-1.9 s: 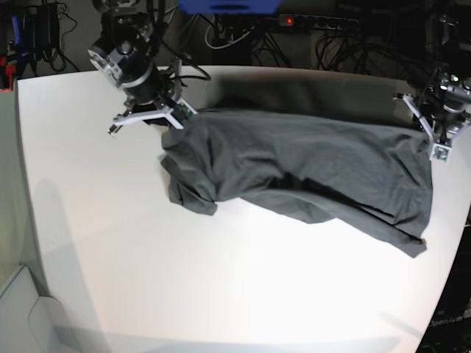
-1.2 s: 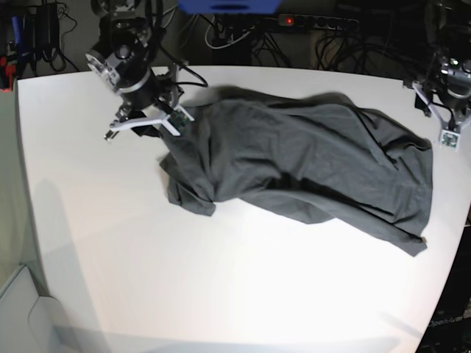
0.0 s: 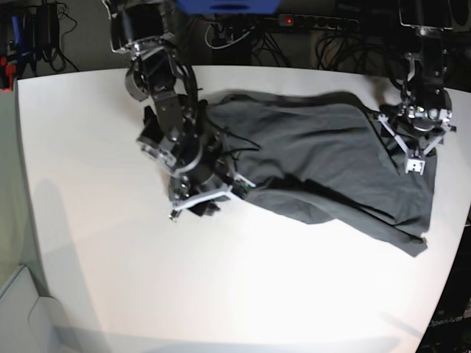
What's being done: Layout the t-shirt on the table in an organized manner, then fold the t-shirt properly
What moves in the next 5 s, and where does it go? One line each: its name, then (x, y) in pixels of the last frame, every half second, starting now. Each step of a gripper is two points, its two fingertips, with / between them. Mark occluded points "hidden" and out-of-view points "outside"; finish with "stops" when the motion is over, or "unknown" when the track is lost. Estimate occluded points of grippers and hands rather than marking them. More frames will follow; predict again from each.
dark grey t-shirt: (304, 159) (307, 158) (308, 158) (308, 158) (308, 157) (309, 156) (316, 153) (321, 152) (319, 152) (318, 152) (318, 169)
robot's left gripper: (417, 137)/(393, 133) (424, 138)/(400, 133) (424, 135)/(400, 131) (425, 135)/(401, 131) (425, 135)/(401, 130) (426, 135)/(402, 130) (433, 128)/(410, 123) stops
robot's right gripper: (233, 183)/(217, 206) (267, 178)/(256, 202) (283, 170)/(275, 195) (286, 182)/(278, 207) (291, 180)/(281, 204) (278, 204)/(276, 208) (255, 270)/(253, 273) (294, 186)/(284, 216) (287, 193)/(278, 211) (284, 197)/(283, 199) (273, 232)/(272, 233)

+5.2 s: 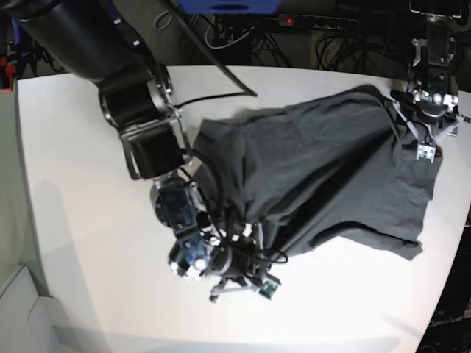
dark grey t-shirt: (318, 178) (331, 169) (332, 169) (336, 168) (336, 168) (337, 164) (339, 159) (339, 159) (340, 158) (340, 157) (341, 151)
robot's left gripper: (433, 127)/(410, 121) (433, 127)/(409, 121) (404, 181)/(377, 175) (392, 167)/(368, 160) (392, 165)/(368, 159) (393, 167)/(369, 160) (411, 167)/(387, 159) (406, 166)/(383, 156) (405, 162)/(382, 151) (404, 158)/(381, 148) (402, 148)/(381, 134)
robot's right gripper: (268, 264)/(267, 265) (261, 280)/(259, 283) (237, 218)/(221, 238) (240, 209)/(225, 228) (237, 211)/(236, 212) (225, 185)/(224, 186) (226, 65)/(226, 67) (177, 131)/(174, 137) (230, 228)/(211, 249) (257, 202)/(243, 220) (263, 197)/(249, 215)

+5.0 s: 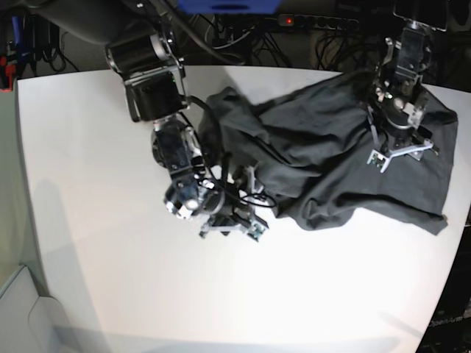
dark grey t-shirt: (341, 151) (353, 134) (354, 134) (355, 134) (352, 135) (349, 136) (346, 137) (326, 158) (306, 178) stops
robot's left gripper: (402, 148)/(381, 134) (404, 149)/(383, 135) (404, 151)/(383, 137) (404, 150)/(383, 136) (400, 149)/(379, 136) (385, 150)/(364, 136) (382, 150)/(360, 136) (382, 150)/(361, 136) (372, 153)/(350, 139) (401, 147)/(379, 133) (421, 147)/(400, 133)
robot's right gripper: (263, 197)/(249, 215) (311, 136)/(302, 157) (304, 156)/(293, 178) (283, 170)/(267, 192) (285, 173)/(270, 196) (299, 168)/(284, 191) (306, 170)/(301, 178) (279, 219)/(278, 220) (293, 264)/(293, 266) (303, 190)/(300, 207) (243, 222)/(232, 246)

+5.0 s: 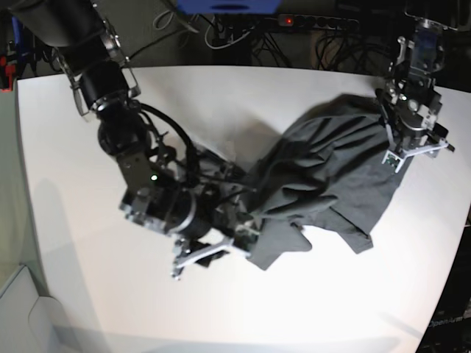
dark grey t-shirt: (307, 182) (305, 180) (302, 177) (298, 165) (299, 149) (301, 143) (303, 138) (295, 140) (287, 143) (287, 143) (285, 148)
robot's left gripper: (421, 147)/(400, 133) (451, 162)/(428, 149) (415, 171)/(391, 163) (422, 168)/(401, 161) (455, 154)/(432, 147) (432, 159)/(409, 150) (425, 139)/(402, 132) (426, 141)/(404, 134) (427, 142)/(404, 135) (427, 143)/(404, 136) (421, 152)/(397, 144)
robot's right gripper: (243, 222)/(232, 246) (215, 209)/(202, 227) (214, 187)/(213, 188) (188, 158)/(187, 159) (183, 145)/(182, 147) (209, 169)/(208, 170) (207, 141)/(206, 142) (160, 164)/(159, 165) (142, 175)/(141, 177) (206, 186)/(205, 188) (217, 189)/(216, 190)

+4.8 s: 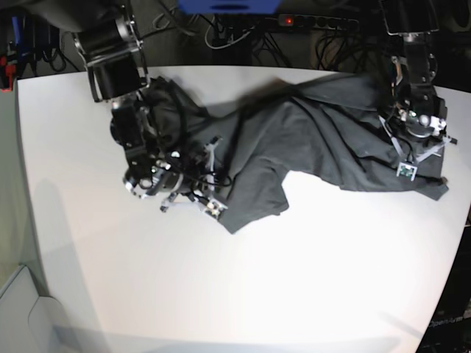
dark grey t-shirt: (287, 143) (282, 157) (280, 165) (280, 168) (280, 173) (282, 178) (284, 184) (275, 189) (265, 196) (265, 193) (266, 193)
robot's left gripper: (422, 144)/(399, 137) (421, 153)/(397, 145) (428, 151)/(404, 144) (431, 144)/(407, 138) (431, 141)/(406, 135) (431, 139)/(407, 133) (401, 129)/(377, 119) (408, 138)/(385, 129) (425, 158)/(403, 148) (434, 174)/(409, 162) (415, 158)/(385, 146)
robot's right gripper: (217, 179)/(216, 180) (196, 216)/(195, 216) (143, 259)/(141, 259) (228, 233)/(226, 234) (226, 233)/(225, 234) (149, 280)/(147, 280) (181, 265)/(180, 266) (162, 186)/(161, 186) (121, 187)/(119, 187) (110, 207)/(108, 207) (126, 194)/(124, 195)

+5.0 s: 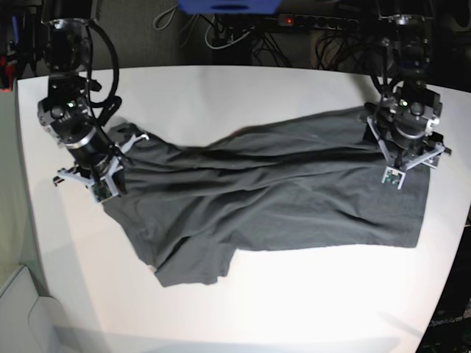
dark grey t-shirt: (266, 193) (266, 193) (266, 194) (267, 193) (274, 184) (274, 184) (274, 184) (275, 182) (280, 174) (285, 170) (287, 183)
robot's left gripper: (415, 158)/(385, 146) (411, 141)/(381, 132) (405, 145)/(376, 139) (385, 144)/(375, 143) (406, 135)/(375, 131) (402, 143)/(374, 145) (383, 144)/(355, 144) (374, 146)/(372, 145) (381, 126)/(379, 126) (415, 141)/(413, 141) (430, 163)/(427, 163)
robot's right gripper: (126, 194)/(124, 195) (131, 182)/(130, 182) (129, 183)/(128, 184) (129, 184)/(127, 184) (129, 183)/(127, 184) (130, 181)/(129, 182) (130, 182)/(128, 183) (130, 182)/(128, 183) (134, 179)/(133, 179) (165, 152)/(160, 157) (169, 192)/(164, 195)

